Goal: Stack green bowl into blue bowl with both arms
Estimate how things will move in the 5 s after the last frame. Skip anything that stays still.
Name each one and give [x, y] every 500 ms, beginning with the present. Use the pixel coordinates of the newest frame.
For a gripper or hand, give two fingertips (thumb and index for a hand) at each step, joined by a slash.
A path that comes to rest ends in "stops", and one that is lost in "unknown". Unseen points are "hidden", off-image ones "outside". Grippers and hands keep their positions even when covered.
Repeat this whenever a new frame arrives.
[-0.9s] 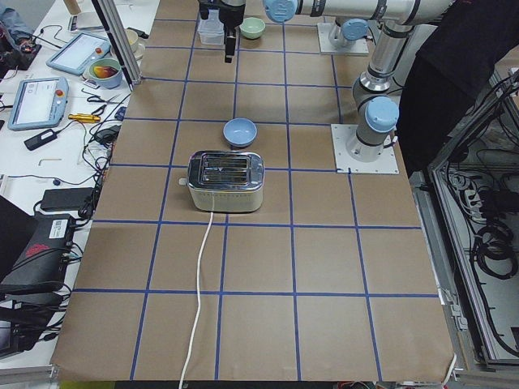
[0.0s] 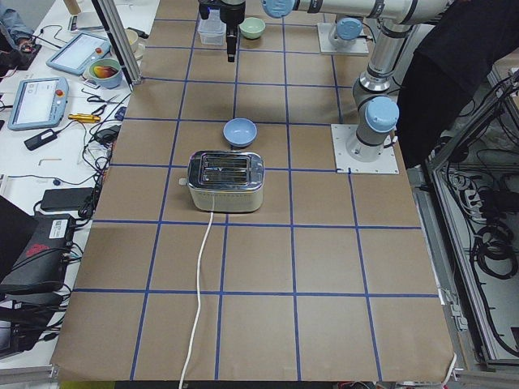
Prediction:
blue bowl: [240, 132] [240, 132] [240, 132] [240, 132] [240, 131] [241, 129] [241, 118] [239, 84] [238, 70] stops
left gripper: [230, 62]/[232, 58] [234, 67]/[234, 62] [237, 72]/[237, 67] [241, 101]/[241, 96] [243, 115]/[243, 110] [242, 117]/[242, 113] [241, 109]/[241, 106] [239, 75]/[239, 72] [235, 60]/[236, 58] [230, 61]/[231, 58] [229, 60]/[231, 56]

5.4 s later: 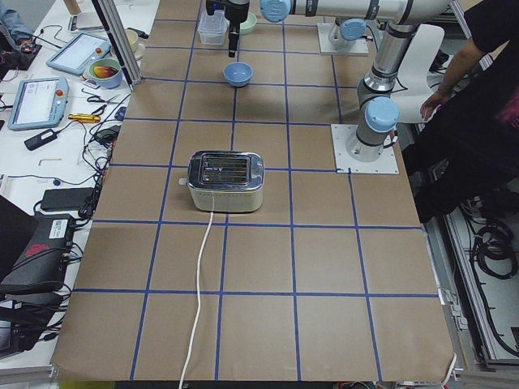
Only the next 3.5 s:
green bowl: [245, 22] [243, 37] [241, 51] [239, 64] [238, 68] stops
left gripper: [231, 58]/[233, 53] [234, 60]/[235, 56] [237, 62]/[238, 59] [240, 64]/[240, 61] stops
hand on the left: [423, 109]/[423, 118] [430, 127]/[428, 136] [438, 145]/[434, 154] [444, 160]/[438, 169] outside outside outside outside
hand on the right: outside outside outside [448, 128]/[452, 135] [453, 76]/[460, 81] [457, 32]/[466, 35] [452, 32]/[461, 33] [449, 32]/[457, 32]

